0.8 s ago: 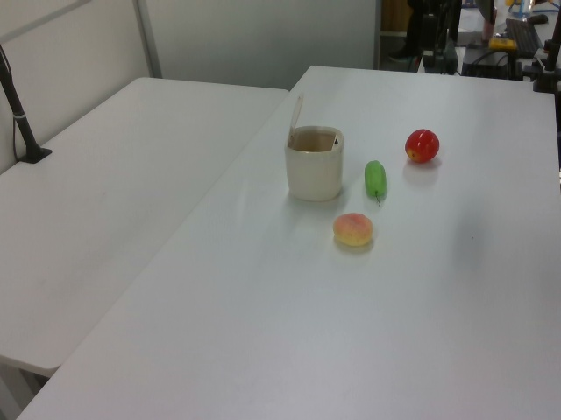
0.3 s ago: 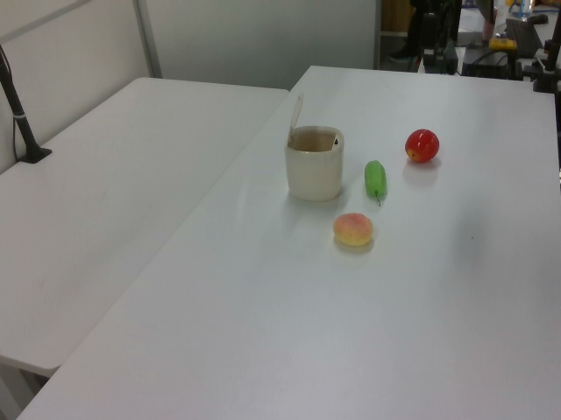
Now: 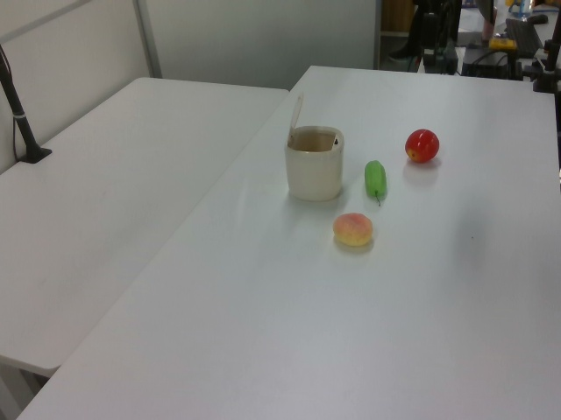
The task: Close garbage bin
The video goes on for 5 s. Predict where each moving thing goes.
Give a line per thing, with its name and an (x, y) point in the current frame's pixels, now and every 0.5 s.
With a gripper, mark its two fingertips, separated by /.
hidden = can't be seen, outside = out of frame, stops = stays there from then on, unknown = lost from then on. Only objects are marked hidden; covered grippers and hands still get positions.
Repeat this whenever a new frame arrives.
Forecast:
white garbage bin lid: (295, 121) (295, 121) (295, 121) (295, 121) (295, 121) (295, 121) (295, 121) (295, 121) (295, 121) (298, 122) (306, 127)
gripper: (441, 47)/(429, 65) (441, 50)/(430, 66) (436, 63)/(435, 65) (421, 64)/(421, 64) (366, 52)/(366, 52) (319, 60)/(319, 60) (294, 75)/(293, 75) (290, 86)/(290, 86) (289, 89)/(289, 89) (295, 100)/(295, 100) (315, 112)/(314, 112)

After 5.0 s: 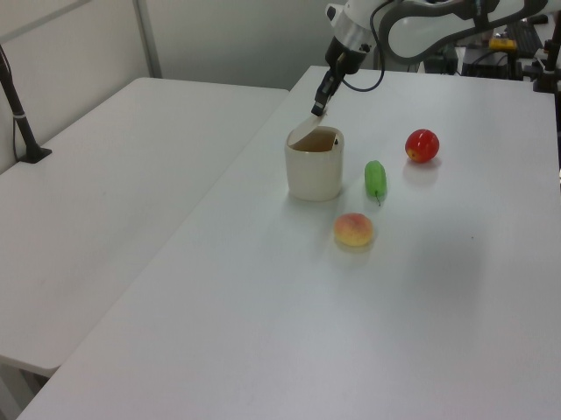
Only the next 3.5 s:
white garbage bin lid: (307, 128) (310, 133) (313, 138) stops
gripper: (316, 113)/(316, 113) (324, 124)/(324, 125) (329, 137)/(328, 137) (329, 139)/(329, 139) (329, 139)/(329, 140) (328, 138)/(328, 138) (344, 112)/(344, 113) (397, 90)/(397, 91)

